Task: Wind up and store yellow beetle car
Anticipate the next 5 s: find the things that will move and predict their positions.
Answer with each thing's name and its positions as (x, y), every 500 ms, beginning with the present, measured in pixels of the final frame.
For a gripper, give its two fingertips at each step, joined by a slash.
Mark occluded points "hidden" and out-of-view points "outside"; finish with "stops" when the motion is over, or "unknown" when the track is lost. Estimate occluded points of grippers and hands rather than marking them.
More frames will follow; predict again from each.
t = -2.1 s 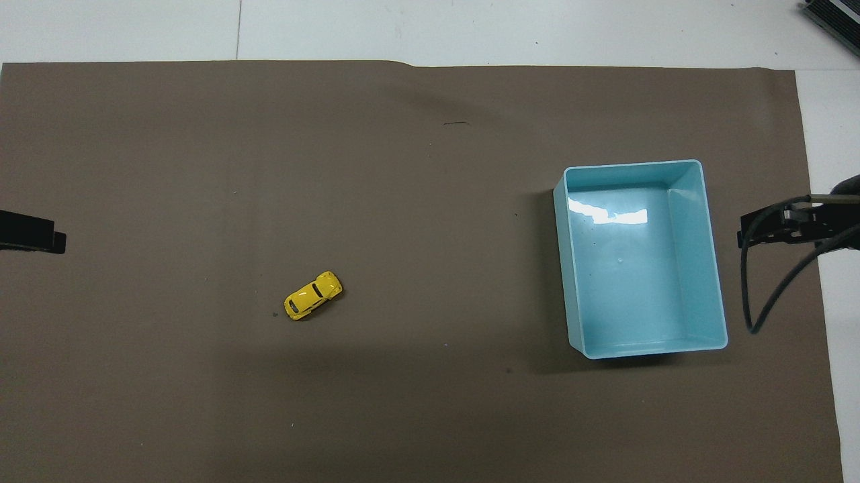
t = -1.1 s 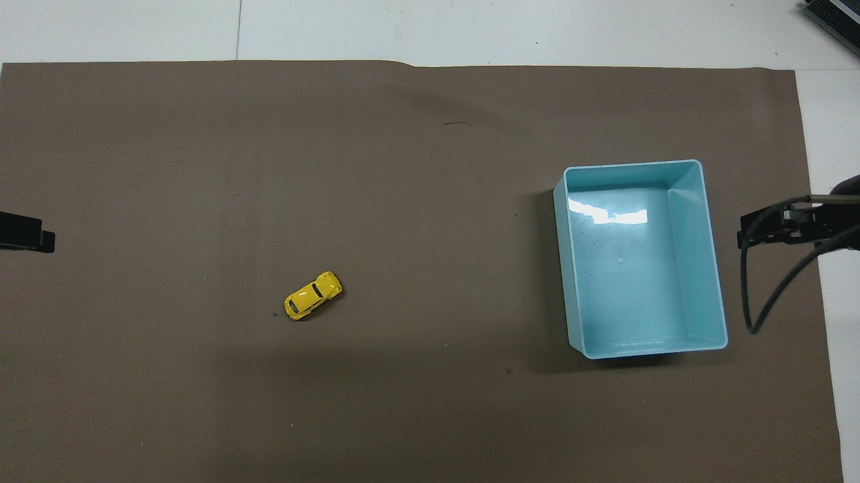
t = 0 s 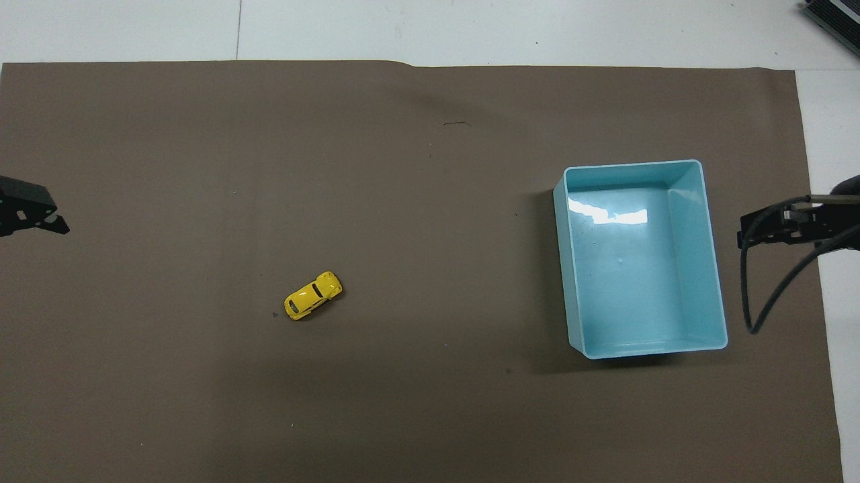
yellow beetle toy car: (313, 295) (313, 295) (313, 295) (313, 295) (313, 295) (313, 295) (313, 295) (314, 296) (314, 297) (327, 293) (332, 294)
robot's left gripper: (56, 226)/outside (58, 221)/outside (65, 222)/(29, 295) (93, 216)/(93, 285) (145, 213)/(170, 268) (218, 229)/(244, 275) (274, 248)/(297, 291) (292, 266)/(316, 308) (312, 283)/(324, 307) (326, 279)/(332, 301) (339, 285)/(342, 307)

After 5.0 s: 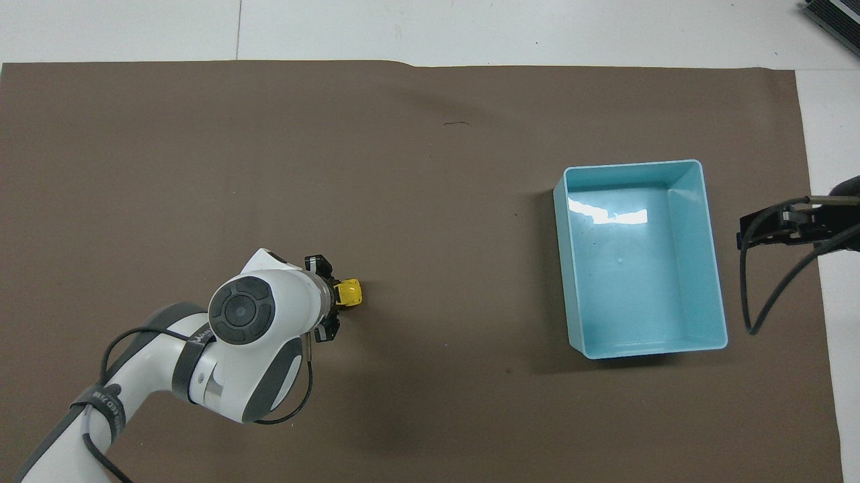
yellow beetle toy car: (332, 294) (337, 297) (324, 296) (267, 293) (263, 292) (270, 288) (386, 266) (520, 237) stops
robot's left gripper: (339, 285)/(342, 307) (338, 284)/(343, 306) (313, 283)/(318, 305) (266, 280)/(270, 302) (261, 279)/(265, 302) (243, 248)/(253, 295) (242, 243)/(251, 290) (235, 223)/(246, 272) (213, 185)/(225, 239) (190, 160)/(189, 222) (157, 154)/(137, 217)
robot's right gripper: (816, 246)/(743, 241) (816, 246)/(743, 241) (816, 246)/(743, 241) (816, 246)/(743, 241) (816, 246)/(743, 241) (816, 246)/(743, 241) (816, 246)/(743, 241) (813, 248)/(740, 243) (767, 255)/(699, 239) (694, 245)/(637, 215) (619, 240)/(580, 198)

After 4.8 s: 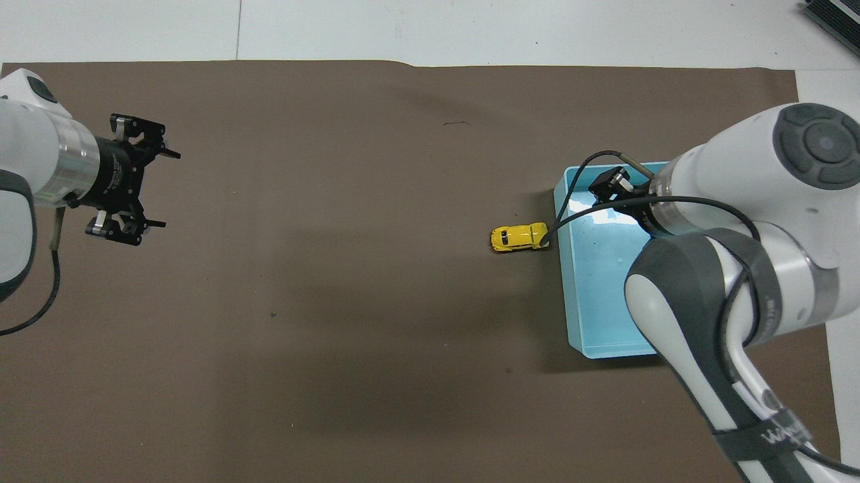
yellow beetle toy car: (520, 237) (520, 237) (520, 237) (520, 238) (520, 241) (519, 235) (534, 242) (563, 245) (620, 258) (644, 268) (637, 281)
robot's left gripper: (171, 156)/(159, 220) (149, 158)/(115, 218) (148, 185)/(85, 216) (143, 217)/(71, 225) (145, 216)/(72, 222) (123, 219)/(45, 226) (118, 229)/(37, 232) (103, 235)/(21, 234) stops
robot's right gripper: (649, 243)/(602, 205) (579, 241)/(550, 197) (535, 247)/(520, 200) (525, 258)/(512, 214) (521, 249)/(514, 228) (522, 244)/(515, 222) (537, 253)/(525, 230) (581, 254)/(560, 236) (632, 261)/(608, 251) (657, 272)/(633, 270) (650, 283)/(627, 284)

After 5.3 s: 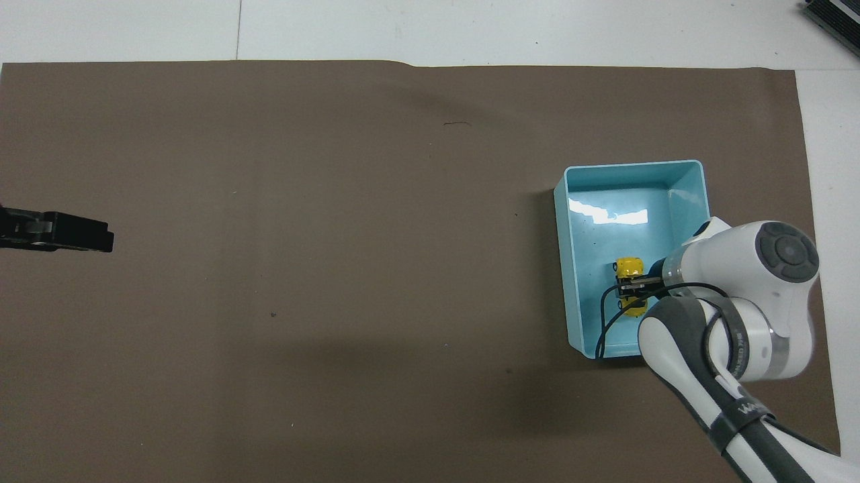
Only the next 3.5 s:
robot's left gripper: (103, 240)/(21, 239) (103, 241)/(21, 240) (81, 240)/outside stops
robot's right gripper: (643, 289)/(621, 291) (645, 293)/(612, 295) (683, 264)/(632, 265) (761, 233)/(696, 227) (817, 241)/(742, 233) (844, 243)/(764, 234) stops

